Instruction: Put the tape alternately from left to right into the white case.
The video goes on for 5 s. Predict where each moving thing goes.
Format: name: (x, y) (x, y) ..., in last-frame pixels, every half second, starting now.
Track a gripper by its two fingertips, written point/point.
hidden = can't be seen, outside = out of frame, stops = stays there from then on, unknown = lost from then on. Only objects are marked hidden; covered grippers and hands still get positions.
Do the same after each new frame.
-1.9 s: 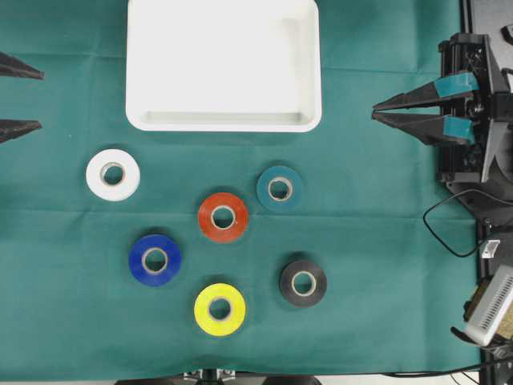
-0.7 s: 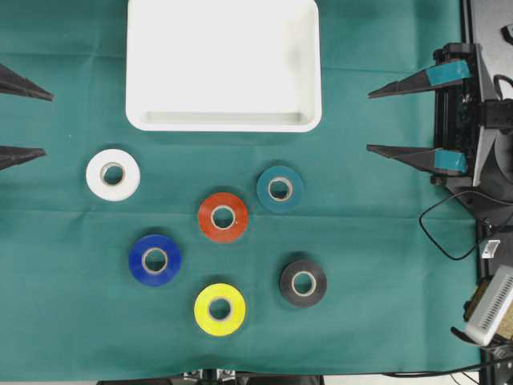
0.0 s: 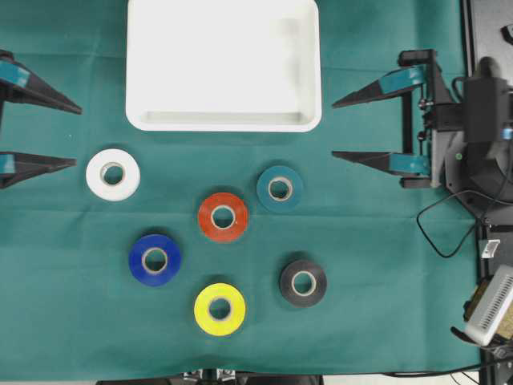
robot's left gripper: (82, 115)/(76, 166) (114, 129)/(110, 176) (130, 138)/(126, 182) stops
robot's right gripper: (338, 157)/(336, 99) (313, 163)/(312, 110) (296, 167)/(295, 115) (280, 182)/(277, 131) (279, 182)/(276, 132) (281, 203)/(276, 152) (284, 226)/(275, 175) (270, 235)/(261, 185) (251, 244)/(242, 196) (236, 248)/(227, 202) (235, 256)/(225, 210)

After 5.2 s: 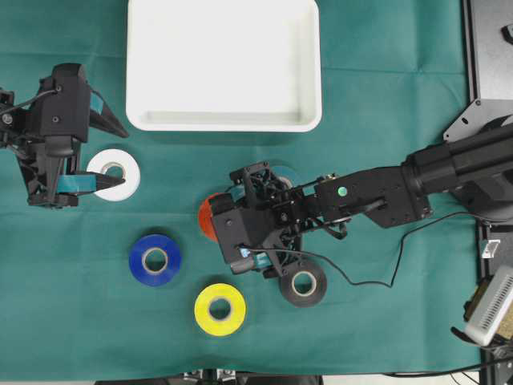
red tape roll: (223, 217) (223, 217) (224, 217) (222, 217) (224, 216) (223, 196) (228, 140) (235, 75) (244, 31) (259, 32) (273, 32)
robot's right gripper: (234, 256)/(224, 211) (229, 256)/(221, 214) (226, 243)/(223, 227) (225, 244)/(222, 227) (228, 245)/(224, 227) (226, 234)/(221, 216) (221, 162)/(220, 143) (224, 102)/(225, 84) (237, 48)/(240, 30) (268, 52)/(272, 36) (266, 55)/(270, 39)

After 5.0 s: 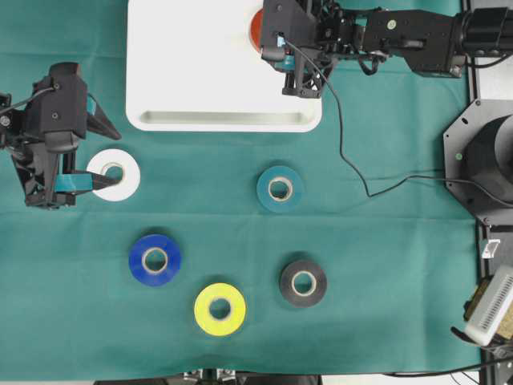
robot's left gripper: (120, 140)/(118, 183) (120, 140)/(118, 183) (120, 140)/(118, 183) (120, 140)/(118, 183) (119, 141)/(118, 183) (119, 153)/(116, 196) (143, 188)/(136, 229) (160, 212)/(152, 253) (169, 216)/(161, 255) (170, 223)/(161, 261) (165, 240)/(164, 245)
robot's right gripper: (266, 55)/(270, 39) (265, 65)/(276, 23) (254, 98)/(261, 52) (247, 167)/(244, 117) (261, 189)/(256, 140) stops

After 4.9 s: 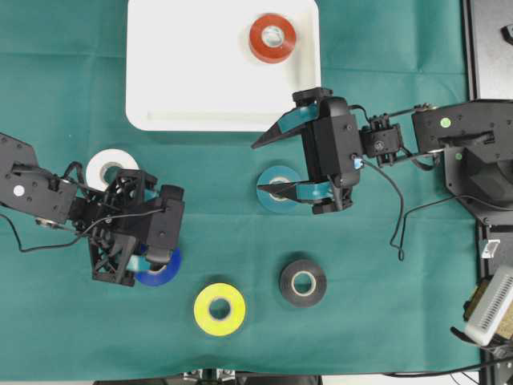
blue tape roll: (155, 260) (156, 259) (156, 261) (161, 249) (185, 187) (209, 125) (225, 88) (229, 85) stops
robot's left gripper: (167, 233)/(163, 250) (165, 240)/(164, 244) (167, 250)/(166, 254) (169, 230)/(168, 234) (194, 147)/(193, 151) (216, 83)/(216, 87) (228, 71)/(229, 76) (227, 53)/(231, 101) (209, 82)/(209, 132) (175, 111)/(170, 162) (159, 144)/(151, 194)

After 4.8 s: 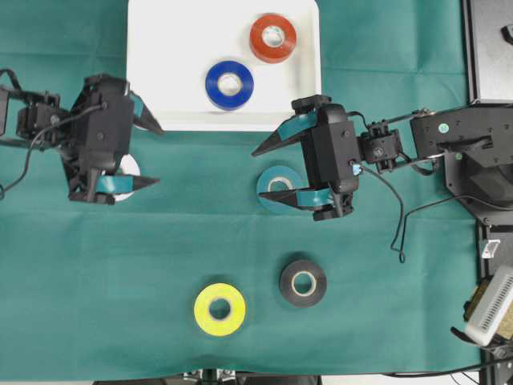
yellow tape roll: (220, 309) (220, 309) (220, 309) (220, 309) (220, 309) (219, 308) (218, 305) (216, 301) (218, 296) (230, 265) (230, 182)
robot's left gripper: (165, 130)/(159, 181) (160, 145)/(152, 195) (162, 144)/(153, 195) (163, 144)/(155, 195) (164, 148)/(155, 198) (164, 149)/(155, 199) (163, 150)/(154, 200) (162, 150)/(153, 200) (162, 150)/(153, 200) (160, 152)/(150, 201) (159, 155)/(149, 205)
robot's right gripper: (263, 198)/(257, 150) (264, 207)/(256, 159) (265, 266)/(248, 219) (245, 306)/(226, 260) (227, 312)/(211, 268) (217, 310)/(203, 267) (210, 297)/(204, 278) (209, 294)/(204, 279) (210, 292)/(206, 276) (225, 261)/(221, 246) (226, 173)/(226, 157)

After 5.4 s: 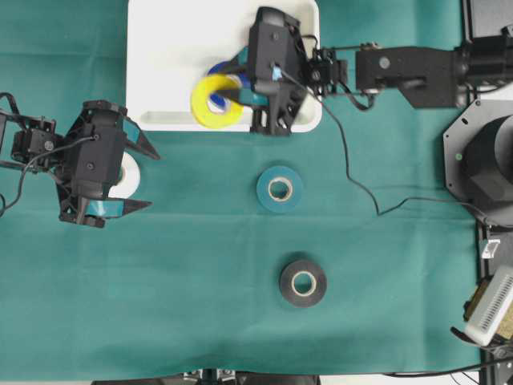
yellow tape roll: (217, 101) (208, 83) (199, 66) (189, 48) stops
robot's left gripper: (159, 156)/(149, 206) (159, 160)/(148, 209) (159, 162)/(147, 211) (159, 162)/(147, 212) (159, 163)/(147, 212) (159, 163)/(147, 213) (158, 163)/(147, 213) (158, 167)/(147, 216) (145, 167)/(136, 216) (121, 170)/(119, 215) (113, 171)/(113, 215)
robot's right gripper: (219, 91)/(221, 76) (193, 50)/(197, 35) (193, 31)/(198, 17) (188, 40)/(200, 6) (211, 55)/(222, 20) (231, 106)/(235, 68) (248, 167)/(245, 128) (274, 183)/(269, 143) stops

